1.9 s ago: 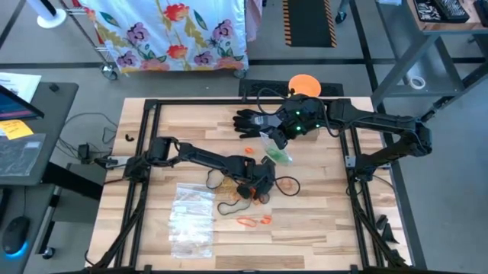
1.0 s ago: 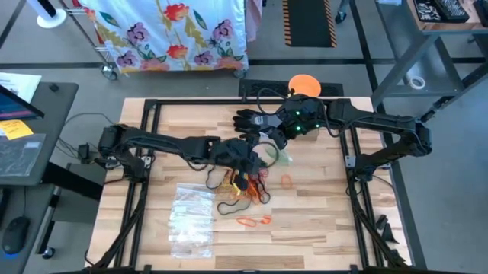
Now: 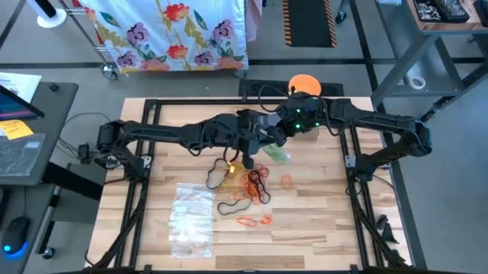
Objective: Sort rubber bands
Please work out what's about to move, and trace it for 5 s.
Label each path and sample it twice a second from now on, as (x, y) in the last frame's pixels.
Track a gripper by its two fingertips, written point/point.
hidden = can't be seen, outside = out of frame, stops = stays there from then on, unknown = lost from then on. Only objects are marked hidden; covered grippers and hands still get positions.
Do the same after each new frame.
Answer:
clear zip bag with green rubber bands: (274, 149) (272, 150) (270, 152) (268, 154) (266, 156) (263, 158) (258, 159) (257, 155) (255, 151) (251, 153) (253, 157)
green rubber band: (264, 134) (267, 142) (264, 143) (264, 148) (264, 153) (261, 157) (258, 160) (257, 156) (256, 152) (251, 157) (251, 159)
robot's left gripper: (276, 141)/(276, 141) (272, 139)/(272, 139) (266, 146)/(266, 146) (264, 149)/(263, 153) (257, 145)/(255, 154) (233, 132)/(233, 142) (227, 141)/(227, 150) (224, 143)/(225, 152) (222, 143)/(223, 152) (221, 136)/(223, 145) (222, 145)/(221, 158)
robot's right gripper: (268, 134)/(268, 134) (266, 138)/(266, 138) (263, 142)/(263, 142) (262, 144)/(262, 144) (262, 144)/(262, 144) (256, 142)/(256, 142) (252, 147)/(252, 147) (249, 145)/(249, 145) (248, 139)/(248, 139) (248, 140)/(248, 140) (248, 145)/(248, 145)

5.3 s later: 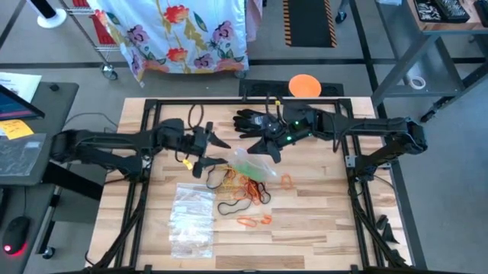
clear zip bag with green rubber bands: (252, 164) (254, 169) (255, 170) (252, 167) (236, 151) (221, 137) (214, 133) (224, 125) (237, 133) (244, 146) (245, 147)
green rubber band: (249, 169) (255, 169) (254, 172) (251, 171) (231, 155) (215, 142) (214, 141) (220, 131) (233, 142) (242, 156) (243, 155)
robot's left gripper: (230, 148)/(227, 161) (238, 145)/(235, 159) (242, 153)/(239, 165) (241, 159)/(241, 159) (235, 148)/(235, 148) (213, 137)/(213, 137) (199, 123)/(199, 123) (211, 112)/(211, 112) (231, 127)/(231, 127) (232, 132)/(232, 132) (233, 136)/(233, 136)
robot's right gripper: (248, 151)/(248, 151) (249, 159)/(249, 159) (249, 160)/(249, 160) (251, 164)/(251, 163) (265, 153)/(265, 142) (278, 159)/(279, 148) (284, 149)/(286, 139) (283, 133)/(285, 124) (268, 137)/(269, 128) (264, 153)/(262, 143) (263, 146)/(263, 138)

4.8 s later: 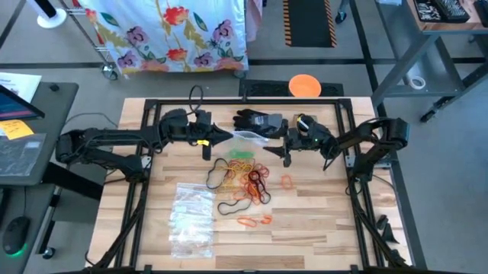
robot's left gripper: (233, 136)/(233, 136) (233, 137)/(233, 137) (231, 139)/(231, 142) (247, 127)/(248, 136) (259, 141)/(259, 149) (260, 144)/(261, 152) (258, 141)/(259, 149) (258, 141)/(259, 147) stops
robot's right gripper: (263, 147)/(263, 137) (263, 143)/(263, 140) (259, 145)/(259, 145) stops

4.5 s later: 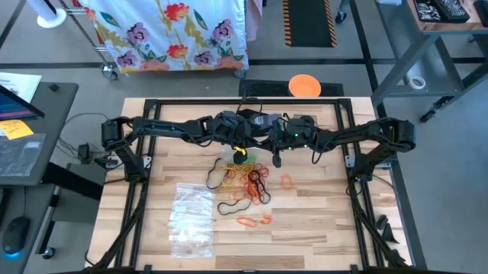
clear zip bag with green rubber bands: (241, 153) (244, 150) (248, 148) (251, 145) stops
green rubber band: (246, 158) (249, 156) (252, 154) (255, 151) (258, 151) (258, 155) (257, 153) (257, 156) (258, 158) (259, 155) (259, 153)
robot's right gripper: (256, 145)/(256, 145) (256, 144)/(256, 144) (259, 146)/(259, 140) (269, 142)/(269, 136) (265, 142)/(265, 136) (265, 140)/(265, 134) (265, 139)/(265, 133) (265, 138)/(265, 132) (265, 141)/(265, 135) stops

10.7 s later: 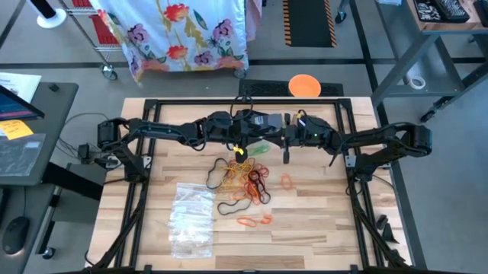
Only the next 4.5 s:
robot's left gripper: (261, 138)/(262, 140) (262, 136)/(262, 140) (262, 136)/(262, 140) (262, 137)/(262, 139) (261, 137)/(261, 138) (261, 138)/(261, 139) (258, 138)/(258, 139) (247, 137)/(247, 138) (240, 140)/(241, 141) (239, 142)/(239, 143)
robot's right gripper: (263, 137)/(263, 137) (263, 137)/(263, 137) (263, 137)/(263, 137) (263, 137)/(263, 137) (263, 137)/(263, 137) (263, 137)/(263, 137) (264, 136)/(264, 136) (273, 129)/(273, 129) stops

